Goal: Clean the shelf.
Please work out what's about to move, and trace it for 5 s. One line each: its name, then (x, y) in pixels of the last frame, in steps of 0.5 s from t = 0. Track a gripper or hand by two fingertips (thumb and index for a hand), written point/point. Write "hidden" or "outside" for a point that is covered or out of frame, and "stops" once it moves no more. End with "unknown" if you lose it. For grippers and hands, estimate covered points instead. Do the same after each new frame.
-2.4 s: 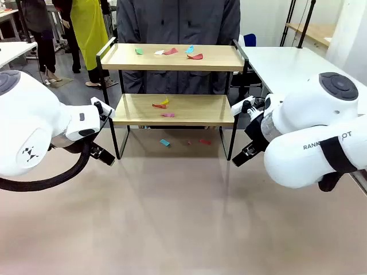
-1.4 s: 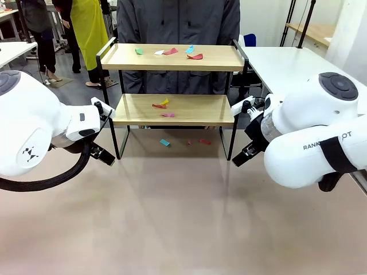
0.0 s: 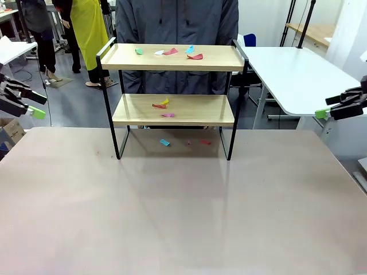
turquoise microfiber duster: hidden hidden hidden hidden hidden hidden hidden hidden hidden (125, 82) (103, 73)
hand on the left: outside outside outside outside outside outside outside outside outside (107, 77)/(100, 84) (96, 74)/(89, 82)
robot's left gripper: (45, 117)/(48, 102) (46, 117)/(48, 103) (44, 109)/(46, 96) (37, 111)/(44, 94) (35, 110)/(42, 94) (40, 112)/(46, 97) (36, 108)/(43, 93) (30, 101)/(38, 86) stops
robot's right gripper: (325, 103)/(315, 114) (324, 102)/(314, 113) (342, 90)/(332, 101) (340, 95)/(334, 108) (340, 96)/(334, 110) (337, 98)/(332, 111) (338, 93)/(331, 106) (340, 85)/(333, 100) stops

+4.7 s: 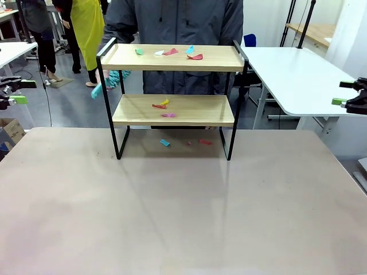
turquoise microfiber duster: (112, 76) (97, 71) (92, 69) (90, 68) (86, 66) stops
hand on the left: (107, 77)/(100, 84) (89, 73)/(82, 81) (84, 72)/(77, 80) (82, 72)/(75, 80) (76, 71)/(70, 78) stops
robot's left gripper: (30, 102)/(38, 86) (30, 102)/(38, 86) (30, 102)/(38, 86) (30, 101)/(38, 86) (10, 59)/(14, 47) (4, 38)/(1, 34) (43, 53)/(31, 53) (32, 46)/(22, 46) (56, 54)/(37, 51) (77, 84)/(53, 78) (80, 93)/(56, 89)

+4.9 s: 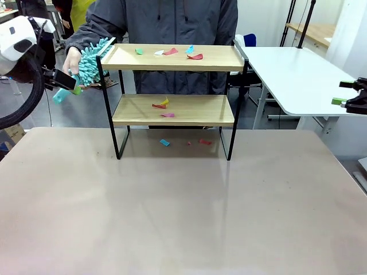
turquoise microfiber duster: (85, 66) (84, 66) (84, 67) (87, 70) (88, 75) (85, 76) (68, 75) (33, 85) (31, 119) (34, 154) (35, 155)
hand on the left: (75, 73)/(68, 80) (75, 73)/(68, 80) (75, 73)/(68, 80) (76, 74)/(69, 81) (89, 89)/(81, 92) (119, 102)/(114, 106) outside outside outside outside outside
robot's left gripper: (80, 92)/(56, 88) (78, 93)/(62, 90) (75, 94)/(64, 92) (67, 94)/(64, 93) (67, 96)/(64, 95) (68, 96)/(65, 95) (41, 93)/(37, 91) outside outside outside outside

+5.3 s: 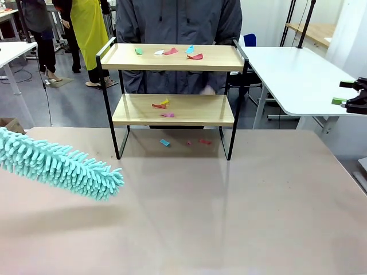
turquoise microfiber duster: (36, 156) (36, 156) (36, 156) (36, 156) (48, 150) (108, 118) (158, 92) (165, 95) (175, 96) (191, 95) (204, 97)
hand on the right: (200, 95)/(202, 103) (183, 88)/(184, 98) (183, 91)/(184, 99) (183, 91)/(184, 100) (183, 92)/(184, 100) (183, 91)/(183, 100) outside outside outside outside outside
robot's left gripper: outside outside outside outside outside (30, 107)/(31, 103) (105, 103)/(103, 99) (106, 104)/(104, 101) (139, 113)/(136, 111) (162, 117)/(158, 116) (187, 120)/(183, 119)

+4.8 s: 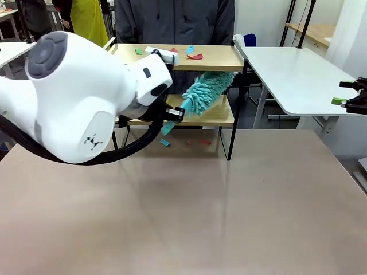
turquoise microfiber duster: (202, 96) (207, 98) (208, 102) (209, 107) (187, 105) (154, 101) (114, 93) (119, 94) (124, 94) (121, 98) (118, 102)
red paper scrap: hidden hidden hidden hidden hidden hidden (126, 107) (127, 108) hidden hidden (107, 129)
robot's left gripper: (179, 119)/(175, 118) (187, 121)/(183, 121) (197, 134)/(193, 133) (196, 134)/(192, 134) (180, 130)/(176, 130) (142, 127)/(138, 127) (100, 117)/(95, 117) (105, 120)/(100, 119) (118, 117)/(113, 116) (129, 128)/(124, 128) (113, 129)/(109, 129)

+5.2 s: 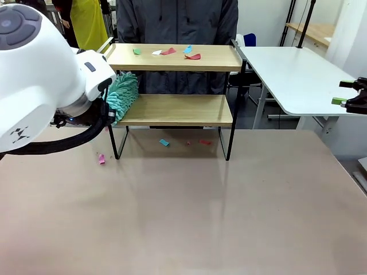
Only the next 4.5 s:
turquoise microfiber duster: (117, 103) (116, 99) (145, 103) (141, 137) (104, 164) (59, 188) (53, 195) stops
red paper scrap: (107, 129) (106, 138) stops
hand on the right: outside outside outside outside outside outside outside (175, 70)/(175, 77) (164, 54)/(162, 59) (153, 42)/(149, 45)
robot's left gripper: (101, 127)/(97, 127) (104, 127)/(99, 126) (122, 125)/(118, 124) (109, 144)/(106, 142) (18, 173)/(17, 169) outside outside stops

